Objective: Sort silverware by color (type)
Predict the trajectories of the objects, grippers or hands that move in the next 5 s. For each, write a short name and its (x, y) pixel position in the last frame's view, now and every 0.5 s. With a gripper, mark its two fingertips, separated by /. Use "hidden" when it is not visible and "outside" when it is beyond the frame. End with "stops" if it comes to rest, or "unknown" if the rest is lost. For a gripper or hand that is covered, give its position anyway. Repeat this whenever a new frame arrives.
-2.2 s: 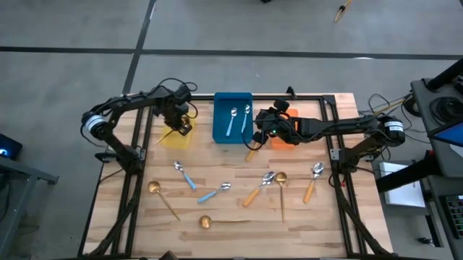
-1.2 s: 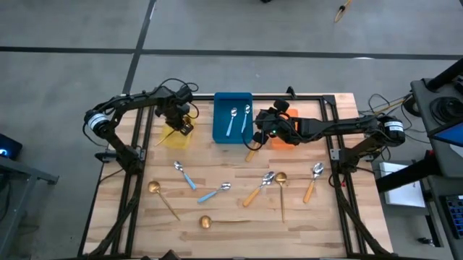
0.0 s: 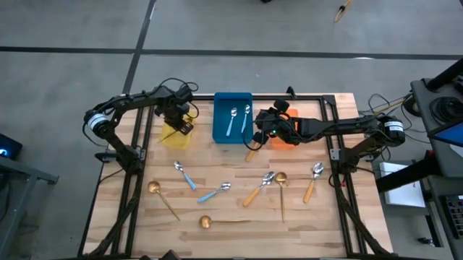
robot's left gripper: (177, 129)/(179, 130) (179, 121)/(181, 123) (195, 111)/(197, 113) (210, 118)/(211, 121) stops
robot's right gripper: (257, 116)/(260, 111) (257, 116)/(260, 110) (254, 120)/(258, 115) (247, 144)/(250, 139) (259, 165)/(263, 162) (288, 177)/(293, 175) (308, 176)/(310, 175) (314, 174)/(315, 174) (310, 181)/(312, 181) stops

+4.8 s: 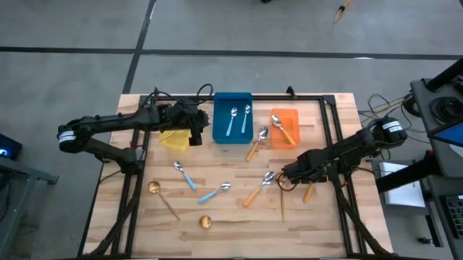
spoon with wooden handle: (313, 183) (311, 183) (309, 183) (307, 183) (296, 176) (275, 157) stops
robot's right gripper: (309, 183)/(317, 182) (308, 183)/(312, 182) (309, 182)/(310, 182) (309, 180)/(309, 180) (295, 178)/(296, 177) (273, 156)/(273, 156) (269, 139)/(269, 139) (268, 146)/(268, 146) (267, 154)/(267, 154) (275, 160)/(275, 160) (276, 157)/(276, 156)

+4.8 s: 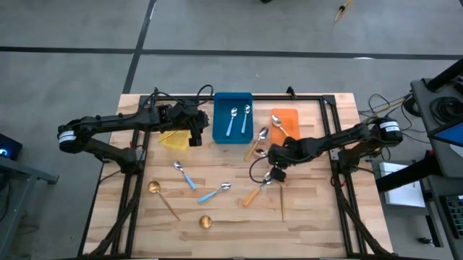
spoon with wooden handle: (274, 155) (274, 155) (274, 155) (274, 157) (273, 159) (271, 159) (264, 150) (271, 136) (279, 132) (285, 131) (284, 130)
robot's right gripper: (276, 161)/(276, 160) (275, 159)/(276, 155) (273, 158)/(276, 152) (273, 162)/(275, 158) (271, 162)/(272, 159) (270, 161)/(270, 160) (261, 154)/(262, 153) (267, 135)/(268, 134) (286, 134)/(287, 134) (287, 131)/(288, 130) (286, 131)/(287, 130)

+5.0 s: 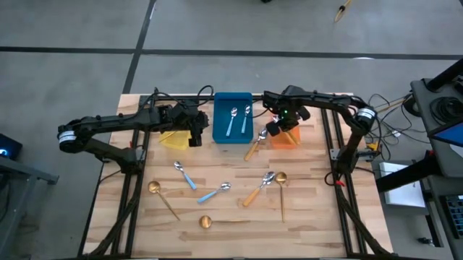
robot's left gripper: (208, 121)/(208, 124) (208, 121)/(208, 124) (208, 121)/(208, 124) (208, 121)/(208, 124) (208, 121)/(208, 124) (208, 121)/(208, 124) (208, 121)/(208, 124) (208, 121)/(208, 124) (202, 126)/(203, 129) (198, 145)/(199, 148) (199, 161)/(200, 165)
robot's right gripper: (286, 131)/(287, 130) (283, 129)/(283, 129) (282, 128)/(283, 128) (283, 129)/(283, 128) (284, 130)/(285, 130) (283, 131)/(285, 130) (282, 131)/(285, 130) (279, 129)/(283, 127) (269, 125)/(272, 122) (252, 133)/(253, 130) (239, 136)/(240, 134)

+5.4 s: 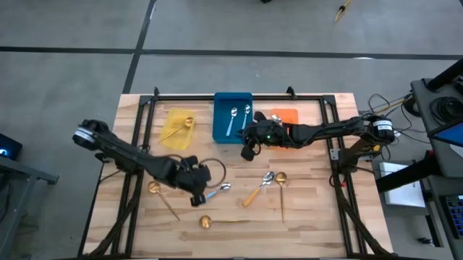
spoon with blue handle: (215, 192) (215, 192) (215, 192) (215, 192) (215, 193) (214, 192) (218, 181) (222, 168) (218, 163) (214, 155) (214, 151)
robot's left gripper: (206, 181)/(207, 184) (212, 187)/(213, 191) (213, 187)/(215, 195) (215, 189)/(217, 197) (215, 192)/(217, 196) (214, 192)/(214, 192) (217, 180)/(217, 180) (221, 165)/(221, 166) (218, 161)/(218, 161) (212, 152)/(212, 152) (213, 150)/(213, 150)
robot's right gripper: (235, 135)/(236, 132) (233, 139)/(233, 136) (233, 140)/(234, 137) (234, 141)/(235, 138) (235, 141)/(235, 139) (236, 143)/(237, 140) (241, 140)/(242, 138) (243, 143)/(243, 140) (228, 150)/(228, 146) (222, 151)/(222, 147) (212, 157)/(213, 147)

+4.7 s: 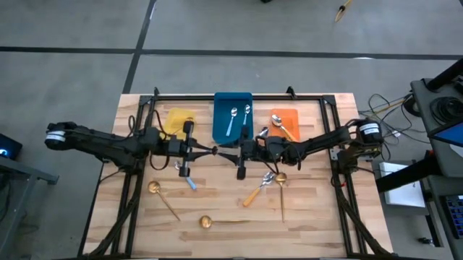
spoon with blue handle: (213, 152) (214, 151) (215, 150) (217, 143) (220, 127) (223, 106) hidden (231, 118) stops
robot's left gripper: (213, 151)/(212, 151) (214, 149)/(214, 150) (214, 149)/(214, 150) (214, 147)/(214, 151) (201, 124)/(204, 133) (194, 120)/(197, 128) stops
robot's right gripper: (218, 152)/(218, 146) (210, 155)/(211, 145) (208, 152)/(208, 147) (209, 149)/(210, 147) (221, 123)/(222, 122) (227, 108)/(228, 107) (228, 109)/(230, 108) (230, 112)/(231, 112) (228, 116)/(230, 116) stops

